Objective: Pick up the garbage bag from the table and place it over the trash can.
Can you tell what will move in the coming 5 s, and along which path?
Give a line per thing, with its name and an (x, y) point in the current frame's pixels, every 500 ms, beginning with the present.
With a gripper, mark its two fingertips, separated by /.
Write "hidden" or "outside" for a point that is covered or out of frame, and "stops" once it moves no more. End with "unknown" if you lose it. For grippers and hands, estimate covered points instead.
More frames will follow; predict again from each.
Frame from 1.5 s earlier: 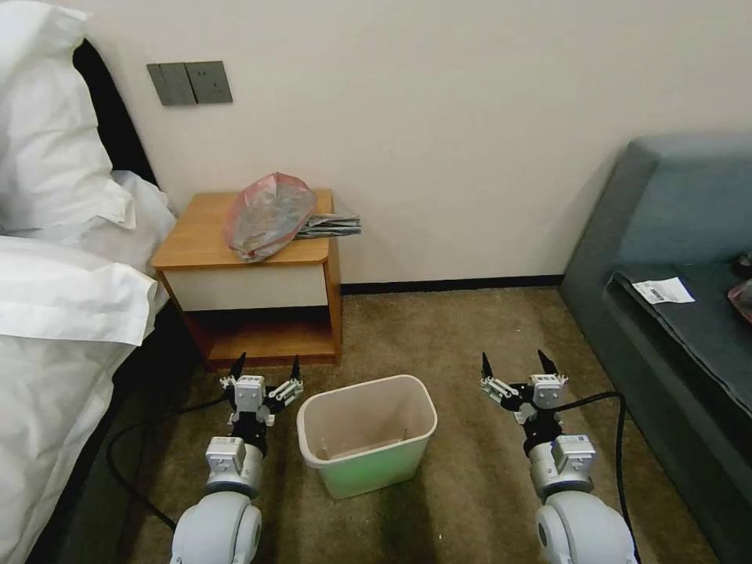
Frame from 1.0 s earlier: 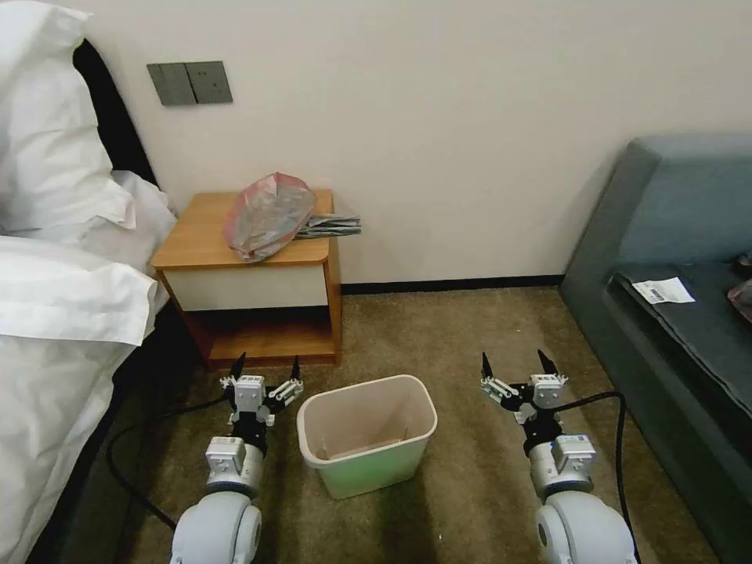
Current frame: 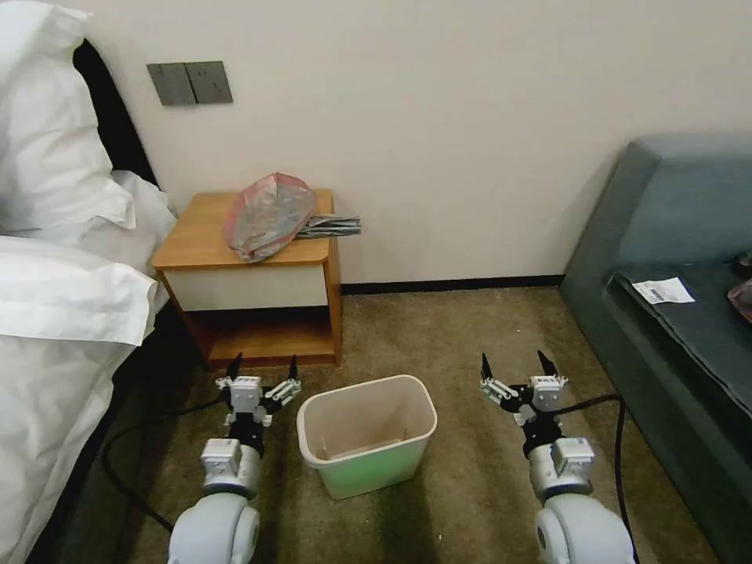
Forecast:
gray garbage bag with red rim: (280, 219) (280, 219) (280, 219) (280, 219) (280, 219) (280, 219) (280, 219) (280, 219) (282, 217) (278, 226) (274, 279)
robot's left gripper: (235, 355)/(289, 355) (124, 385)/(191, 371) (137, 369)/(201, 360) (187, 366)/(245, 365) (186, 373)/(244, 369) (193, 376)/(251, 371) (197, 378)/(255, 372) (205, 373)/(262, 366) (203, 371)/(260, 365) (181, 371)/(240, 362) (122, 347)/(189, 327)
robot's right gripper: (539, 357)/(484, 359) (510, 375)/(453, 380) (502, 307)/(446, 320) (451, 253)/(409, 281) (389, 221)/(366, 258) (358, 202)/(345, 240) (349, 196)/(339, 229) (339, 214)/(335, 226) (338, 219)/(338, 219) (337, 218)/(337, 218) (344, 272)/(344, 273)

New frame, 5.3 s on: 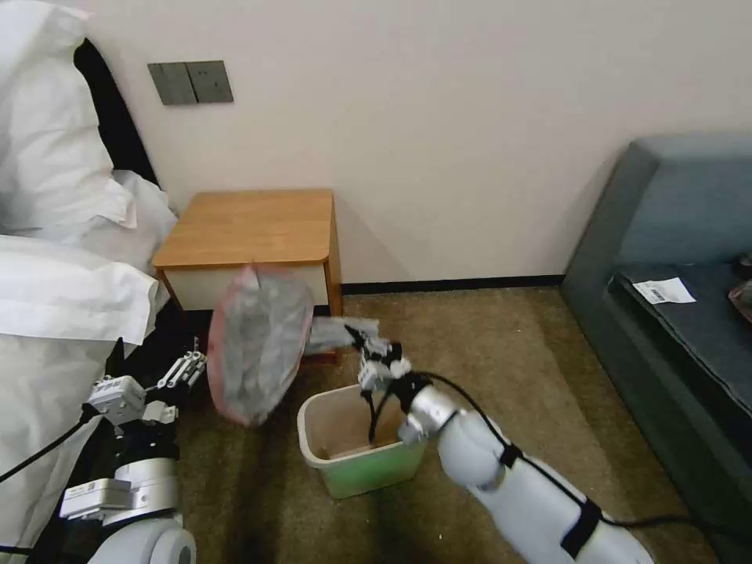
gray garbage bag with red rim: (274, 341) (281, 405) (286, 443) (289, 445) (296, 453) (291, 458) (291, 458) (300, 448) (310, 436) (321, 423) (319, 422)
robot's left gripper: (120, 339)/(187, 319) (123, 341)/(190, 321) (128, 341)/(195, 322) (133, 343)/(199, 325) (168, 350)/(228, 340) (193, 358)/(250, 350) (192, 357)/(250, 349) (188, 348)/(246, 339) (185, 333)/(247, 324) (298, 373)/(339, 360) (281, 387)/(321, 372)
robot's right gripper: (347, 326)/(347, 326) (349, 395)/(349, 396) (361, 412)/(361, 412) (363, 404)/(360, 412) (391, 380)/(374, 417) (389, 369)/(365, 419) (411, 369)/(388, 419) (431, 354)/(404, 406) (399, 332)/(360, 378) (399, 323)/(357, 364) (398, 332)/(356, 374)

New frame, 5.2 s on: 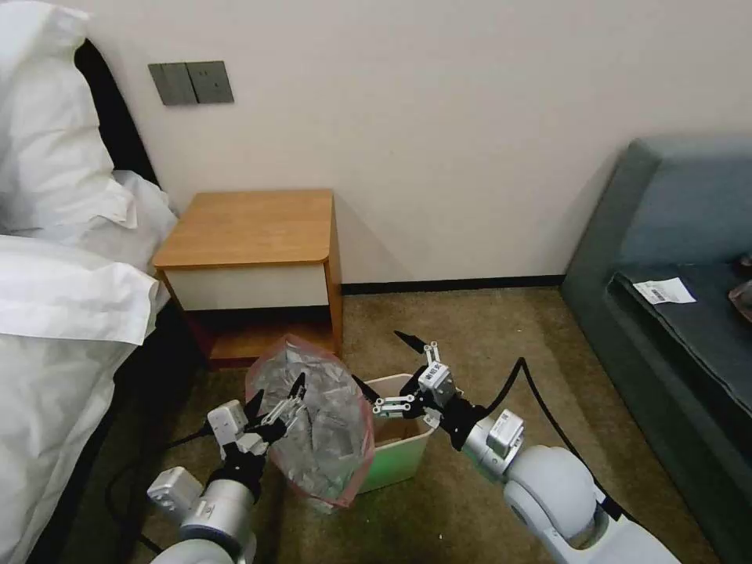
gray garbage bag with red rim: (317, 423) (316, 432) (318, 434) (321, 434) (323, 435) (325, 436) (327, 437) (321, 426) (310, 405) (298, 384) (299, 385)
light green trash can: (367, 435) (367, 435) (367, 435) (367, 435) (367, 435) (367, 435) (363, 436) (352, 421) (338, 394) (324, 368) (328, 369)
robot's left gripper: (263, 392)/(302, 374) (260, 418)/(300, 400) (266, 418)/(303, 402) (270, 421)/(306, 405) (271, 423)/(309, 408) (273, 424)/(310, 410) (288, 424)/(312, 415) (303, 425)/(307, 424) (272, 400)/(277, 398) (260, 357)/(264, 355) (262, 354)/(266, 353)
robot's right gripper: (398, 334)/(356, 377) (403, 342)/(362, 385) (409, 344)/(366, 385) (410, 349)/(367, 389) (406, 350)/(363, 391) (406, 352)/(363, 393) (406, 353)/(363, 394) (406, 353)/(362, 394) (408, 319)/(356, 357) (374, 326)/(326, 369) (347, 308)/(307, 358)

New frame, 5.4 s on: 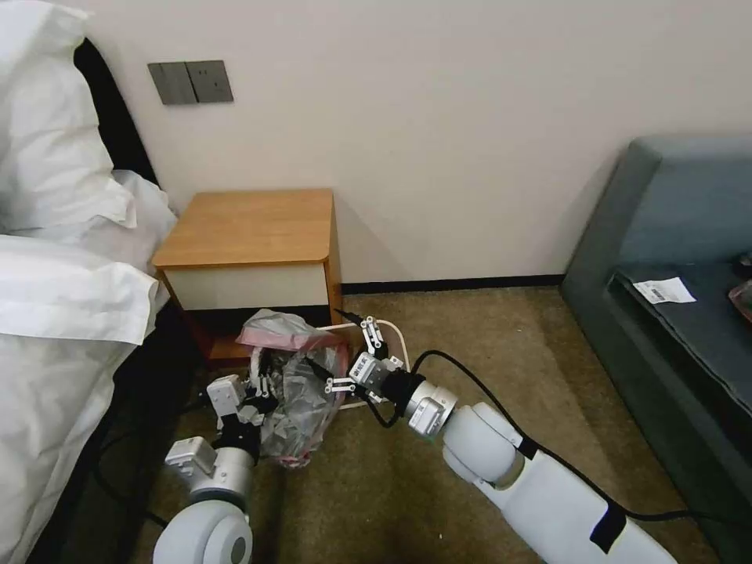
gray garbage bag with red rim: (300, 385) (301, 386) (301, 387) (309, 394) (314, 383) (324, 376) (325, 363) (324, 350) (318, 350) (315, 333) (316, 333)
light green trash can: (330, 370) (331, 371) (331, 372) (336, 381) (331, 375) (330, 371) (327, 358) (324, 344) (320, 345) (316, 327) (317, 327)
robot's left gripper: (262, 355)/(267, 353) (264, 356)/(269, 355) (265, 358)/(269, 356) (271, 366)/(275, 365) (263, 356)/(268, 355) (258, 353)/(263, 352) (255, 346)/(259, 345) (251, 334)/(255, 333) (249, 337)/(253, 335) (247, 322)/(251, 321) (246, 321)/(250, 319)
robot's right gripper: (338, 311)/(307, 361) (328, 318)/(314, 341) (319, 331)/(319, 331) (326, 306)/(326, 306) (351, 296)/(351, 296) (385, 288)/(385, 288) (402, 288)/(401, 288) (408, 300)/(408, 300) (438, 275)/(423, 285) (396, 321)/(353, 330) (396, 331)/(347, 335)

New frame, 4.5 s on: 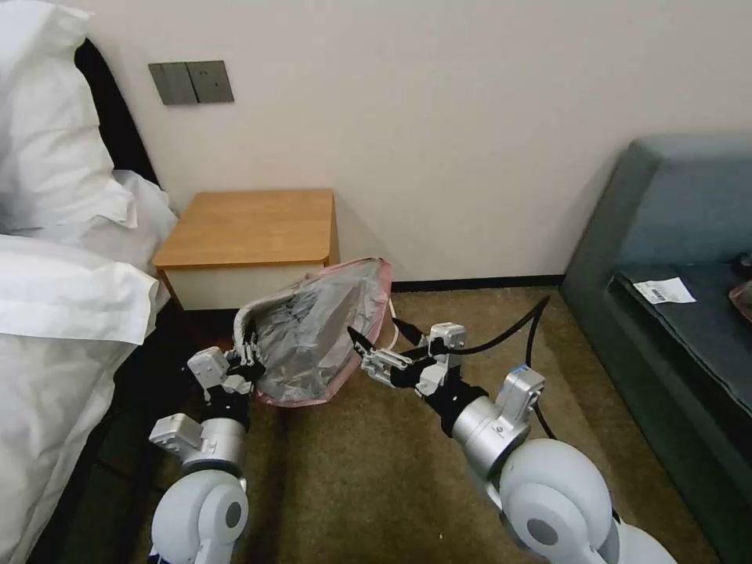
gray garbage bag with red rim: (315, 333) (316, 333) (316, 334) (315, 336) (314, 338) (314, 335) (315, 331) (317, 328) (323, 327) (328, 325) (331, 324)
light green trash can: (316, 327) (317, 327) (317, 327) (317, 328) (316, 330) (315, 329) (314, 328) (316, 327) (322, 325) (328, 323) (331, 322)
robot's right gripper: (396, 321)/(353, 330) (396, 331)/(347, 335) (388, 332)/(341, 335) (386, 326)/(345, 328) (373, 320)/(359, 321) (369, 320)/(369, 320) (387, 318)/(387, 318) (401, 328)/(401, 328) (412, 328)/(412, 328) (417, 329)/(417, 329) (423, 330)/(423, 330)

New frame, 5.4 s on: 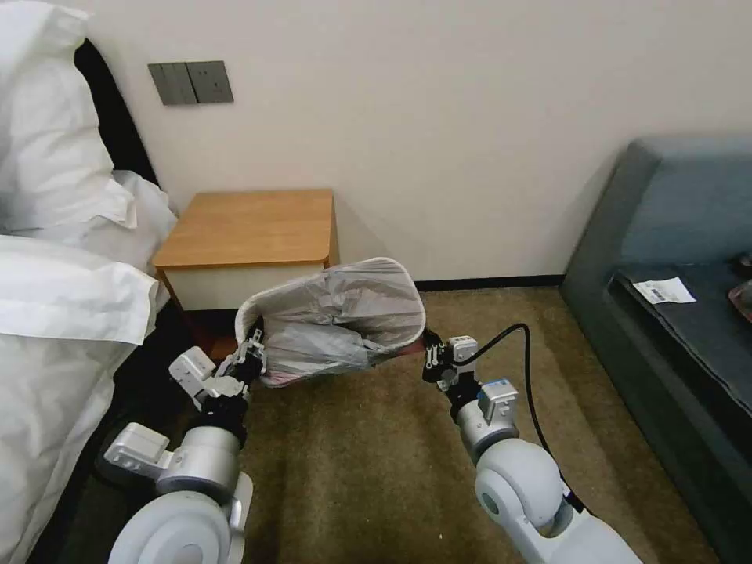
gray garbage bag with red rim: (331, 324) (337, 318) (331, 313) (321, 311) (312, 322) (311, 341) (316, 357) (319, 363) (321, 368) (330, 376) (345, 387)
light green trash can: (331, 322) (337, 315) (331, 311) (319, 309) (310, 320) (311, 341) (316, 358) (319, 365) (321, 371) (331, 380) (347, 391)
robot's left gripper: (251, 320)/(254, 317) (258, 322)/(261, 318) (255, 322)/(258, 318) (249, 322)/(251, 319) (244, 328)/(246, 326) (237, 333)/(241, 332) (249, 334)/(254, 333) (252, 340)/(256, 340) (258, 340)/(262, 340) (273, 348)/(277, 348) (295, 357)/(299, 357)
robot's right gripper: (426, 331)/(426, 331) (425, 327)/(425, 327) (431, 328)/(420, 330) (454, 320)/(414, 331) (470, 313)/(415, 329) (457, 254)/(418, 274) (365, 305)/(364, 307) (326, 347)/(326, 347) (319, 364)/(319, 364) stops

